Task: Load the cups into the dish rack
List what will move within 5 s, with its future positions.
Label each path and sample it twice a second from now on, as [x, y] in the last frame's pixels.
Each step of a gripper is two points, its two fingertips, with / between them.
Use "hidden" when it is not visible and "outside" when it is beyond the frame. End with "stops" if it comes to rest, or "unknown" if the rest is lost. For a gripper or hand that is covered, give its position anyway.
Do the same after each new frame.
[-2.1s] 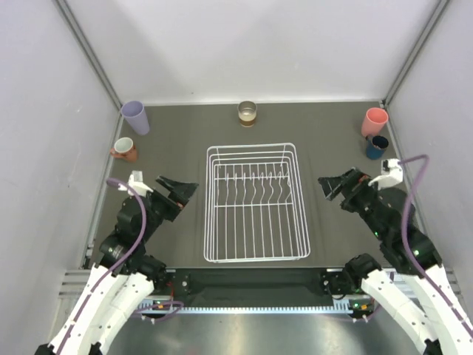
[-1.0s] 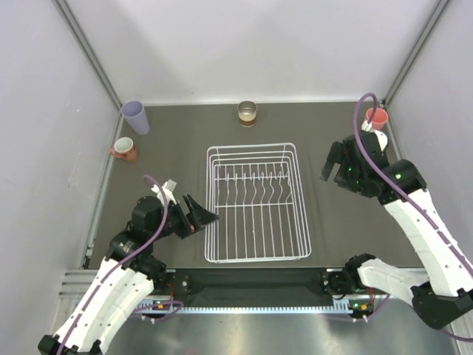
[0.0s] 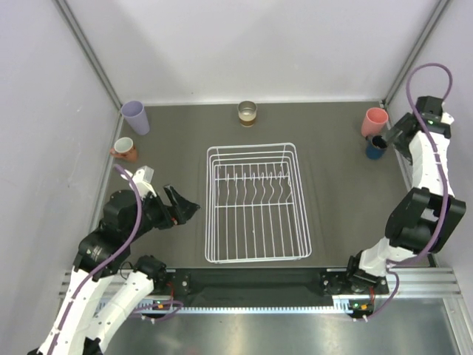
dark blue mug: [377, 147] [377, 147] [377, 147] [375, 147] [371, 148] [354, 148] [296, 137] [270, 151] [255, 156] [243, 158] [234, 161]
robot's left gripper: [180, 209]/[198, 205] [172, 202]/[193, 198] [173, 201]/[193, 197] [172, 196]/[193, 192] [171, 197]/[190, 192] [176, 195]/[195, 190] [189, 172]/[206, 181] [208, 154]/[220, 177] [221, 148]/[231, 173] [225, 150]/[234, 177] [228, 149]/[238, 174]
robot's right gripper: [389, 145]/[410, 162] [386, 140]/[402, 154] [377, 144]/[391, 155] [379, 143]/[387, 151] [379, 151]/[379, 151] [375, 150]/[376, 151] [303, 137]/[304, 137] [267, 153]/[267, 153] [251, 156]/[251, 157] [240, 164]/[240, 165] [232, 165]/[232, 166]

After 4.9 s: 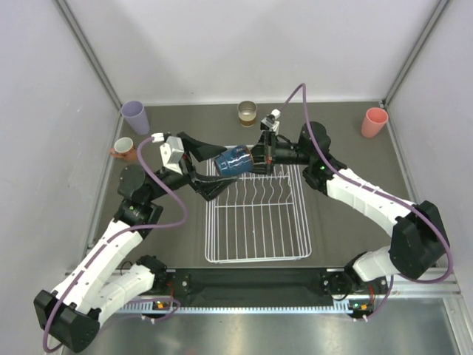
dark blue mug: [234, 161] [232, 160] [231, 158] [236, 158] [239, 138] [247, 148] hidden hidden hidden hidden hidden
robot's left gripper: [227, 149]/[237, 175] [229, 150]/[237, 171] [230, 150]/[238, 170] [231, 153]/[240, 169] [227, 134]/[240, 149] [236, 141]/[243, 158] [236, 149]/[240, 167] [233, 151]/[236, 168] [230, 154]/[233, 170] stops
robot's right gripper: [233, 165]/[233, 166] [231, 164]/[231, 165] [230, 164]/[230, 165] [240, 165]/[244, 173] [282, 176]/[291, 181] [291, 188]/[301, 191] [295, 200]/[305, 204] [295, 202]/[305, 205] stops

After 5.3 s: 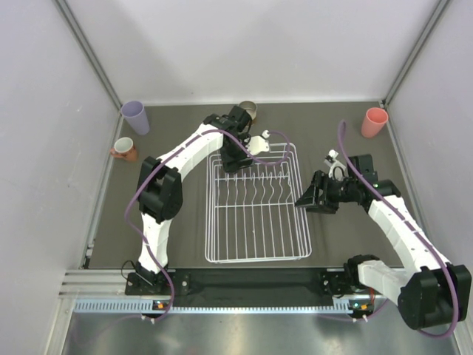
robot's left gripper: [229, 156]/[232, 172] [229, 155]/[232, 171] [229, 155]/[232, 171] [227, 153]/[232, 173] [226, 148]/[232, 170] [226, 146]/[232, 168] [226, 124]/[236, 148] [235, 134]/[235, 134] [237, 149]/[237, 149] [234, 153]/[234, 153] [233, 155]/[233, 155]

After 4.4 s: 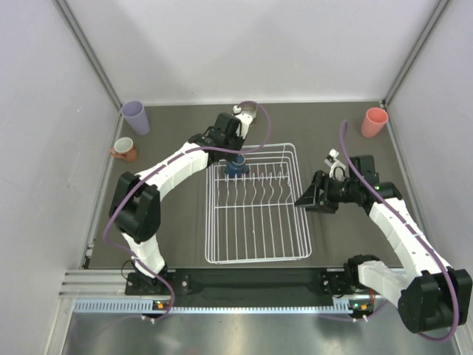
robot's left gripper: [234, 153]/[234, 153] [233, 155]/[233, 155] [230, 156]/[230, 156] [225, 156]/[225, 156] [223, 156]/[223, 156] [215, 151]/[224, 154] [143, 126]/[163, 120] [125, 143]/[137, 136] [124, 145]/[131, 141] [126, 146]/[134, 142] [128, 145]/[133, 143]

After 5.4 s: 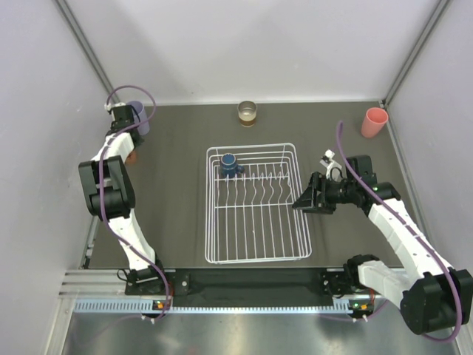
orange patterned mug: [126, 153] [134, 152] [153, 132] [195, 124] [224, 136] [220, 137] [220, 138] [218, 141] [215, 143] [211, 149] [210, 153]
robot's left gripper: [131, 145]/[132, 145] [135, 150]/[135, 150] [144, 120]/[145, 119] [181, 115]/[181, 115] [211, 127]/[211, 127] [203, 129]/[203, 129] [203, 131]/[203, 131] [204, 135]/[203, 135] [200, 137]/[199, 137] [196, 144]/[195, 144] [210, 155]/[193, 144]
robot's right gripper: [293, 207]/[302, 210] [294, 202]/[304, 205] [285, 190]/[297, 189] [262, 179]/[274, 167] [256, 170]/[265, 150] [242, 162]/[248, 143] [235, 158]/[235, 140] [226, 154]/[226, 145] [223, 154]/[223, 151] [219, 158]/[219, 155] [218, 163]/[218, 160]

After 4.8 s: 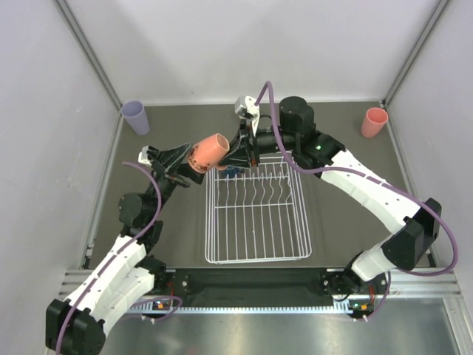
orange patterned mug: [208, 153] [218, 153] [238, 151] [257, 154] [260, 154] [261, 155] [260, 160] [259, 162] stops
robot's left gripper: [209, 153]/[192, 143] [211, 167]/[197, 154] [199, 180]/[200, 166] [186, 186]/[195, 176] [189, 192]/[200, 182] stops
robot's right gripper: [218, 163]/[218, 160] [226, 161]/[226, 158] [251, 156]/[252, 154] [270, 157]/[271, 155] [272, 154]/[272, 152] [271, 157]/[271, 154] [270, 161]/[270, 158] [269, 163]/[269, 161] [268, 165]/[268, 163] stops

